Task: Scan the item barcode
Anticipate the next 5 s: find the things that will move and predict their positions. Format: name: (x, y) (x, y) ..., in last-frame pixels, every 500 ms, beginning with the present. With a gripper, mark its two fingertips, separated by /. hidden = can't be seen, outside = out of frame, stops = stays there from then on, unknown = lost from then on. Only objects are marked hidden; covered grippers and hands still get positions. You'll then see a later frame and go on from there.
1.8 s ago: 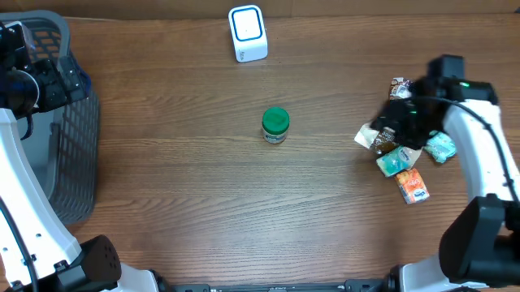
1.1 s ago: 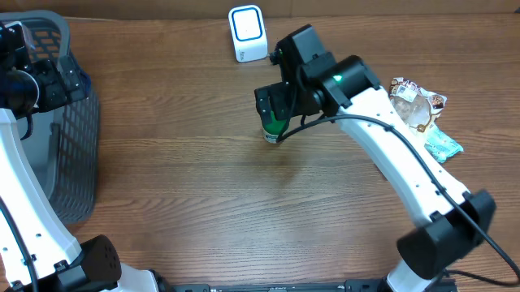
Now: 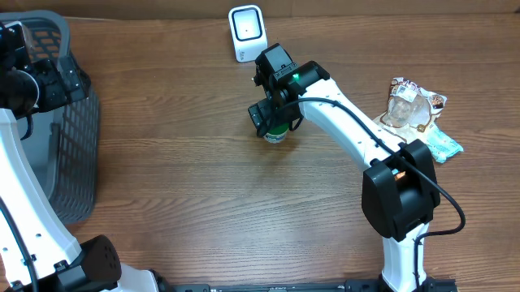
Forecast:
jar with green lid: (275, 125) (275, 125) (275, 125) (277, 125) (276, 122) (276, 107) (279, 95) (281, 97) (265, 110) hidden (244, 11)
robot's right gripper: (261, 124)/(292, 109) (262, 123)/(291, 112) (264, 123)/(291, 115) (268, 126)/(291, 119) (266, 114)/(289, 112) (270, 96)/(279, 99) (280, 88)/(284, 90) (281, 96)/(285, 90) (269, 106)/(279, 97) (242, 86)/(265, 71) (237, 30)/(258, 9)

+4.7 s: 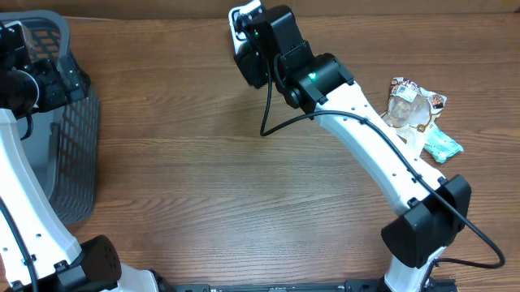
jar with green lid: hidden (244, 11) (252, 3) (251, 5) (249, 13) (245, 28) (240, 52) (293, 137) (348, 136) (351, 133) (352, 131)
robot's right gripper: (244, 56)/(268, 40) (235, 29)/(253, 8) (248, 12)/outside (247, 22)/(257, 1) (245, 24)/(254, 3) (243, 38)/(253, 17) (236, 59)/(259, 42) (285, 133)/(309, 127) (338, 129)/(362, 132) (345, 124)/(368, 129) (341, 119)/(379, 126)

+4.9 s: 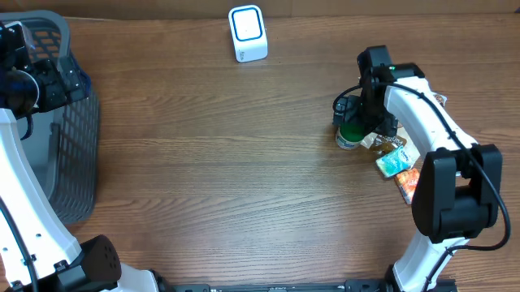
robot's left gripper: (32, 103)/(83, 84) (32, 103)/(83, 84) (32, 103)/(83, 84) (32, 103)/(83, 84) (32, 103)/(83, 84) (32, 103)/(83, 84) (32, 103)/(83, 84) (32, 103)/(83, 84) (32, 103)/(83, 84) (32, 103)/(83, 84) (84, 90)/(138, 83)
robot's right gripper: (340, 123)/(377, 130) (352, 96)/(397, 104) (376, 130)/(428, 135) (381, 137)/(435, 142) (389, 133)/(442, 131) (368, 157)/(414, 148) (351, 171)/(393, 160) stops

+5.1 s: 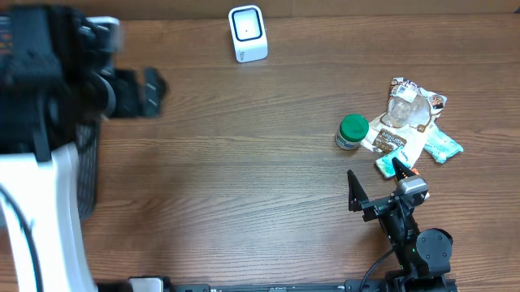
robot's left gripper: (110, 92)/(165, 92) (96, 123)/(160, 131) (110, 136)/(169, 143) (126, 145)/(178, 152) (134, 156)/(184, 163) (149, 167)/(193, 174) stops

